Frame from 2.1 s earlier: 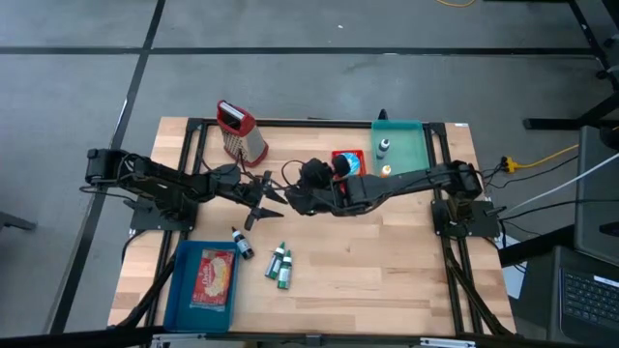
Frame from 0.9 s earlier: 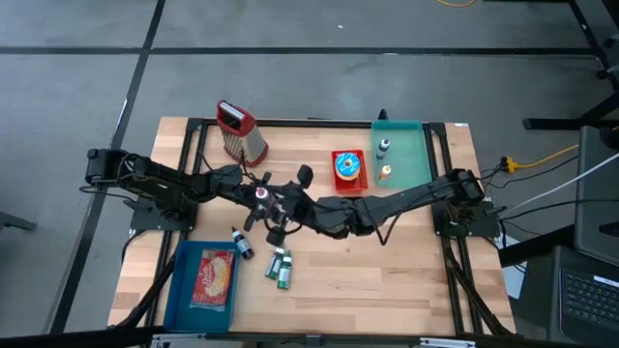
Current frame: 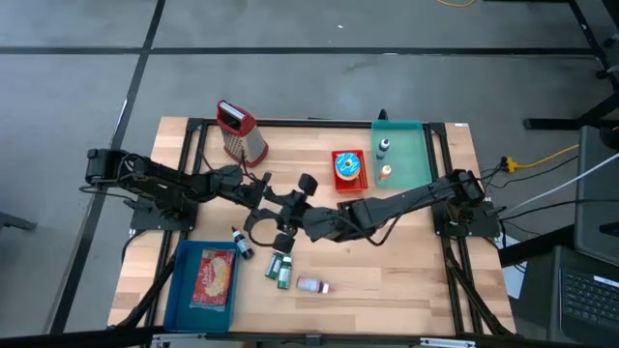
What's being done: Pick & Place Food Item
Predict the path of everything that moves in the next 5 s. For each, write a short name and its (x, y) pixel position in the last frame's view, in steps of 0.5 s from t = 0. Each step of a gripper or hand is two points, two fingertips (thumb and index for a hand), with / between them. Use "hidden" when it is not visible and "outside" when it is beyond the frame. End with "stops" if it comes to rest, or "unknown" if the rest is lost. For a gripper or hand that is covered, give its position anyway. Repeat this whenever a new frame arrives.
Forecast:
pink food coloring bottle: (314, 285) (315, 284) (315, 286) (315, 286) (313, 285) (311, 280) (312, 281) (310, 282) (309, 282) (314, 245) (319, 208)
robot's left gripper: (287, 207)/(283, 217) (286, 207)/(282, 218) (285, 219)/(280, 230) (286, 227)/(281, 238) (285, 234)/(280, 246) stops
robot's right gripper: (264, 206)/(270, 196) (294, 242)/(298, 233) (318, 277)/(323, 268) (324, 293)/(331, 282) (320, 303)/(327, 289) (314, 305)/(321, 289) (320, 286)/(325, 270) (320, 290)/(323, 274) (319, 285)/(321, 275) (317, 274)/(320, 266) (330, 219)/(336, 212)

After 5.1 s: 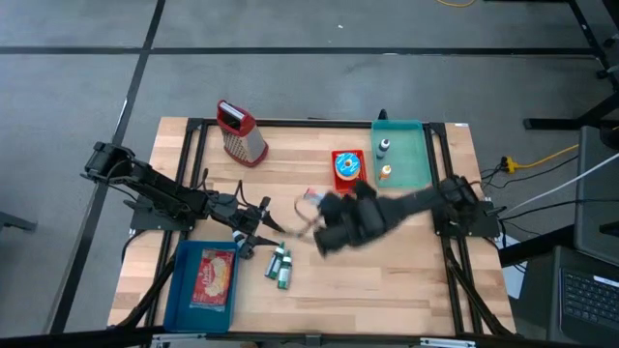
pink food coloring bottle: (320, 201) hidden hidden hidden hidden hidden hidden (407, 160) (412, 162) (414, 154) (400, 138)
robot's right gripper: (332, 210)/(337, 203) (339, 162)/(345, 156) (352, 131)/(359, 126) (409, 141)/(417, 139) (414, 178)/(421, 177) (424, 181)/(432, 180) (405, 169)/(412, 167) (403, 165)/(410, 164) (410, 176)/(418, 175) (411, 157)/(418, 157) (399, 142)/(406, 142)

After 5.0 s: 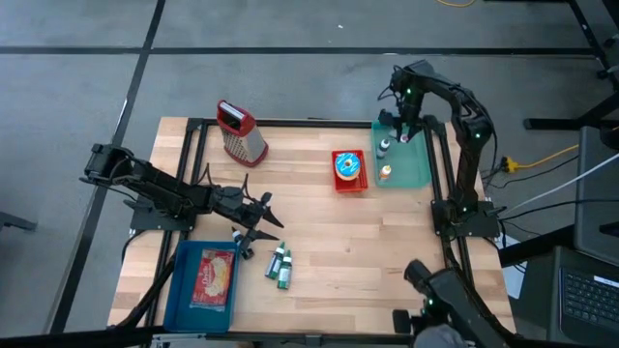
pink food coloring bottle: (400, 138) (399, 131) (394, 135) (387, 140) (387, 140) (387, 140) hidden (387, 140) stops
gloved hand: (418, 336)/(446, 327) (417, 323)/(447, 312) (417, 315)/(447, 305) (408, 313)/(440, 303) (385, 328)/(426, 317) outside outside outside outside outside outside
robot's left gripper: (284, 228)/(279, 239) (284, 223)/(280, 234) (285, 218)/(282, 229) (285, 218)/(282, 229) (287, 216)/(283, 227) (287, 214)/(285, 226) (289, 213)/(286, 225) (288, 215)/(285, 226) (274, 224)/(270, 235) (255, 242)/(247, 252) (251, 250)/(242, 258)
robot's right gripper: (399, 142)/(406, 142) (397, 135)/(404, 136) (393, 129)/(403, 132) (392, 108)/(401, 112) (364, 95)/(372, 97) (335, 143)/(342, 137) (325, 190)/(333, 180) (333, 225)/(343, 217) (328, 247)/(337, 240) stops

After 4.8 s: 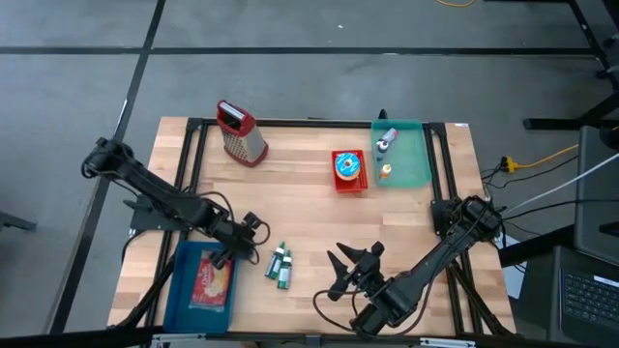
teal food coloring bottle: (276, 262) (276, 262) (276, 262) (276, 262) (273, 265) (269, 268) (269, 268) (269, 268) (268, 268) stops
robot's left gripper: (253, 246)/(245, 255) (249, 249)/(240, 257) (254, 237)/(245, 245) (273, 229)/(272, 239) (278, 242)/(282, 250) (282, 253)/(287, 260) (291, 258)/(297, 264) (282, 262)/(291, 270) (284, 263)/(293, 271) (287, 270)/(295, 276) (296, 270)/(299, 274)
robot's right gripper: (328, 251)/(337, 243) (328, 252)/(337, 245) (328, 252)/(337, 245) (328, 253)/(336, 245) (324, 254)/(333, 246) (319, 267)/(327, 257) (321, 276)/(328, 265) (313, 273)/(320, 262) stops

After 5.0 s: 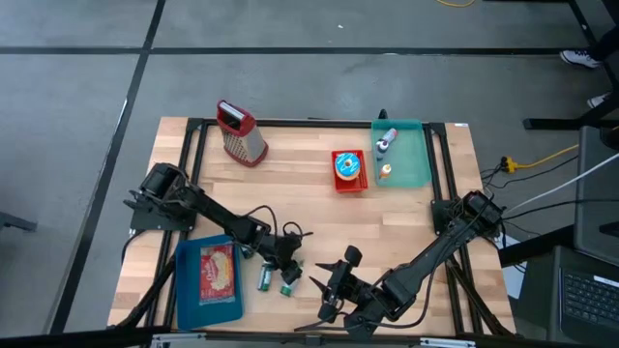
green food coloring bottle: (292, 278) (310, 243) (297, 241) (291, 245) (290, 253) (289, 261) (288, 265) (301, 245) (318, 220) (339, 201) (362, 185)
robot's left gripper: (296, 270)/(299, 274) (314, 235)/(316, 242) (298, 224)/(299, 233) (287, 242)/(289, 252) (290, 255)/(291, 265) (290, 259)/(291, 269) (290, 259)/(291, 269) (287, 244)/(290, 260) (283, 244)/(287, 264) (288, 252)/(293, 271) (293, 252)/(297, 270)
robot's right gripper: (310, 276)/(316, 264) (303, 270)/(310, 258) (293, 273)/(300, 259) (287, 272)/(294, 258) (284, 266)/(291, 252) (284, 267)/(290, 253) (285, 262)/(286, 259) (288, 253)/(289, 251) (305, 223)/(307, 221) (350, 191)/(352, 190) (372, 178)/(374, 177)

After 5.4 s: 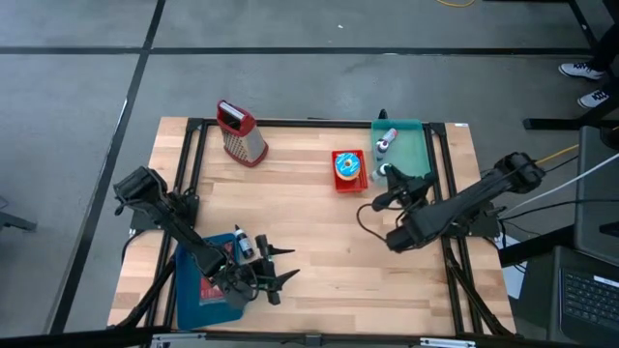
green food coloring bottle: (380, 173) (403, 163) (413, 165) (413, 169) stops
robot's left gripper: (295, 251)/(299, 269) (295, 252)/(299, 270) (297, 250)/(301, 268) (298, 251)/(301, 269) (298, 251)/(301, 269) (298, 251)/(301, 269) (298, 251)/(301, 269) (302, 259)/(303, 277) (295, 262)/(297, 281) (275, 259)/(281, 275) (262, 266)/(271, 279)
robot's right gripper: (386, 166)/(388, 165) (410, 156)/(412, 155) (420, 156)/(422, 155) (422, 160)/(423, 160) (417, 162)/(425, 162) (412, 159)/(423, 158) (387, 160)/(398, 155) (342, 234)/(343, 219) (309, 272)/(308, 258) (312, 268)/(311, 253) (317, 275)/(314, 260)

